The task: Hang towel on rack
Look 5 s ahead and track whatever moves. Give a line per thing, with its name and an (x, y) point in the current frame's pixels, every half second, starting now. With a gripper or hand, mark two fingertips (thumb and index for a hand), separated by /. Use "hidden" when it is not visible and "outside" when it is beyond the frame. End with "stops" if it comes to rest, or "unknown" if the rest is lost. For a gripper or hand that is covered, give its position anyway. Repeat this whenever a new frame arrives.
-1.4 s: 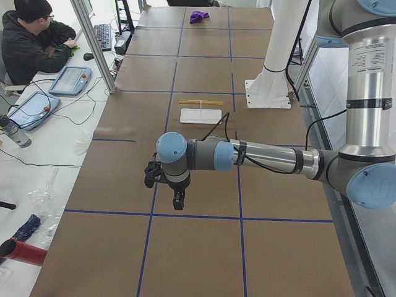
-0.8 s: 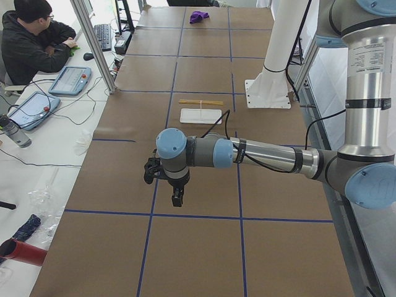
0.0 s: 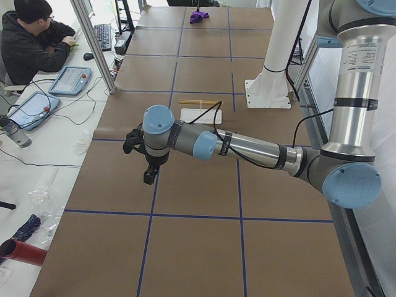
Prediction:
purple towel: (199, 17) (199, 17) (199, 17) (199, 17) (196, 18) (191, 21) (179, 27) (173, 36) (174, 47) (176, 52) (181, 53)
robot's left gripper: (152, 181)/(162, 162) (149, 183)/(160, 164) (149, 183)/(160, 164) (149, 183)/(160, 164) (149, 182)/(160, 163) (147, 176)/(158, 158) (140, 160)/(153, 144) (143, 133)/(154, 117) (158, 100)/(160, 84) (173, 80)/(168, 64) (179, 75)/(170, 62)
robot's right gripper: (197, 12)/(193, 6) (201, 18)/(196, 12) (201, 20)/(195, 14) (201, 18)/(196, 14) (197, 16)/(197, 16) (189, 15)/(188, 15) (174, 18)/(174, 17) (167, 27)/(166, 27) (169, 40)/(169, 40) (175, 46)/(174, 46) (181, 45)/(181, 45)

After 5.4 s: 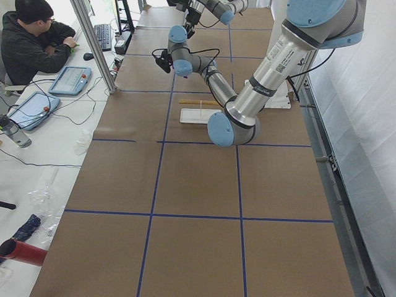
purple towel: (184, 54) (185, 54) (185, 55) (185, 55) (185, 55) (185, 56) (185, 57) (185, 62) (185, 78) (187, 88) (189, 94)
green plastic tool: (73, 48) (79, 49) stops
hand on the left: (53, 48)/(55, 51) (59, 46)/(63, 48) outside outside outside outside outside outside outside outside outside
robot's left gripper: (178, 74)/(167, 64) (181, 72)/(169, 63) (185, 70)/(173, 62) (184, 69)/(174, 61) (182, 67)/(177, 63) (181, 66)/(178, 64) (179, 65)/(179, 65) (179, 63)/(179, 63) (179, 63)/(179, 63) (188, 69)/(187, 69) (190, 82)/(190, 82)
robot's right gripper: (182, 46)/(182, 46) (181, 45)/(181, 45) (181, 45)/(180, 44) (181, 45)/(180, 44) (181, 44)/(180, 44) (181, 44)/(180, 44) (181, 44)/(181, 44) (182, 46)/(181, 45) (188, 49)/(183, 44) (184, 44)/(181, 38) (180, 38)/(175, 30)

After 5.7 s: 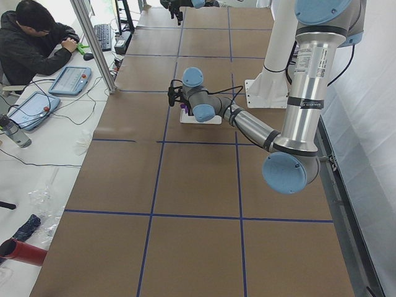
hand on the right: (72, 40)/(77, 45) (72, 40)/(77, 45) (68, 39)/(73, 43) (56, 35)/(58, 37) (44, 32)/(44, 31) (34, 29)/(33, 26) (33, 27)/(32, 24) (32, 27)/(33, 23) (33, 28)/(34, 24) (35, 29)/(36, 26) (45, 32)/(48, 30)
robot's left gripper: (190, 111)/(190, 111) (186, 121)/(186, 121) (183, 127)/(183, 124) (180, 141)/(182, 127) (166, 163)/(175, 148) (165, 185)/(174, 168) (179, 204)/(185, 184) (187, 214)/(191, 193) (184, 209)/(188, 188) (182, 205)/(186, 184) (182, 205)/(187, 185)
robot's right gripper: (179, 26)/(173, 20) (179, 24)/(173, 18) (180, 23)/(173, 17) (182, 17)/(178, 12) (189, 9)/(187, 3) (198, 8)/(197, 3) stops

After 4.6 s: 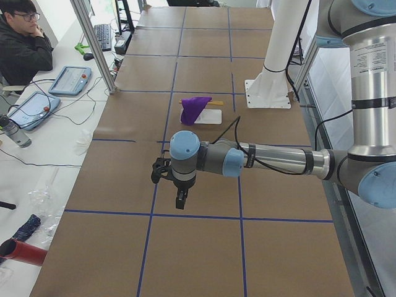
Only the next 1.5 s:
hand on the right: (35, 30)/(37, 26) (48, 33)/(51, 31) (61, 36)/(65, 36) (75, 39)/(79, 40)

